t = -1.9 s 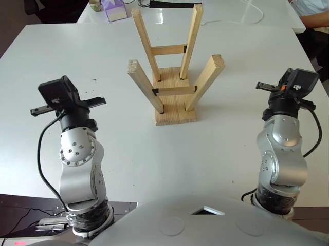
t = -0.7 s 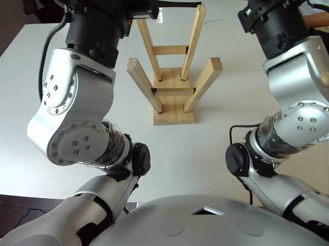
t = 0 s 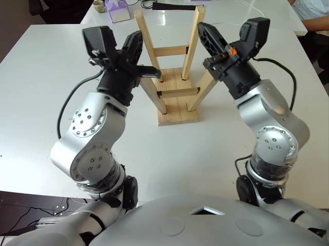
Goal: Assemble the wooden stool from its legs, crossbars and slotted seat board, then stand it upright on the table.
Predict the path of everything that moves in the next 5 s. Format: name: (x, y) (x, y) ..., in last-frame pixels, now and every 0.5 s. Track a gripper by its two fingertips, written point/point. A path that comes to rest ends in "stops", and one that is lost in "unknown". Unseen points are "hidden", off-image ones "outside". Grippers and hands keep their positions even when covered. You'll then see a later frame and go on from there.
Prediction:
wooden stool: (176, 75) (178, 72) (179, 72) (165, 83) (165, 86) (172, 98) (178, 104) (182, 103) stops
left gripper: (138, 31)/(142, 32) outside (168, 125)/(168, 127) (158, 112)/(158, 114) (152, 116)/(152, 118) (153, 113)/(154, 115) (153, 115)/(154, 117) (138, 124)/(139, 126) (132, 135)/(133, 137) (140, 138)/(141, 140) (142, 138)/(142, 140)
right gripper: (197, 24)/(200, 22) outside (211, 83)/(211, 80) (184, 112)/(184, 110) (220, 85)/(220, 83) (202, 111)/(202, 109) (202, 126)/(202, 124) (221, 126)/(221, 124) (218, 131)/(218, 129) (220, 132)/(220, 130) (219, 136)/(219, 134)

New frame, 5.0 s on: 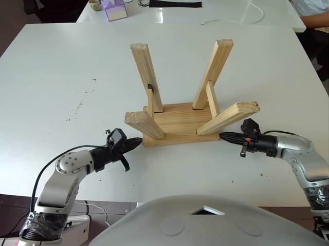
wooden stool: (183, 103) (183, 103) (183, 104) (183, 105) (183, 105) (183, 104) (184, 104) (184, 103) (186, 103) (190, 91) (194, 66)
left gripper: (142, 138)/(142, 140) (139, 138)/(139, 140) (136, 137)/(136, 139) (131, 126)/(132, 128) (116, 127)/(117, 129) (116, 130)/(119, 136) (136, 127)/(142, 141) (144, 125)/(150, 139) (149, 129)/(153, 138) (150, 120)/(154, 129) (153, 99)/(157, 102)
right gripper: (219, 136)/(219, 134) (221, 138)/(221, 136) (222, 140)/(222, 138) (230, 133)/(230, 130) (239, 132)/(240, 129) (237, 137)/(239, 130) (220, 141)/(225, 128) (214, 138)/(219, 125) (213, 137)/(217, 128) (228, 122)/(232, 112) (247, 74)/(246, 76)

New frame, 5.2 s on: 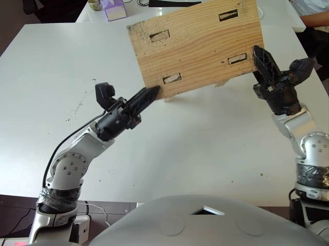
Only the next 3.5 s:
wooden stool: (196, 53) (181, 42) (170, 42) (164, 44) stops
left gripper: (156, 88)/(160, 86) (130, 37)/(128, 27) (119, 44)/(116, 29) (112, 57)/(107, 32) (73, 51)/(72, 17) (38, 60)/(67, 44) (25, 53)/(53, 29) outside
right gripper: (255, 46)/(251, 56) (230, 33)/(226, 44) (218, 26)/(216, 43) (250, 13)/(242, 40) (261, 7)/(255, 36) (250, 22)/(282, 25) (239, 1)/(272, 2) outside

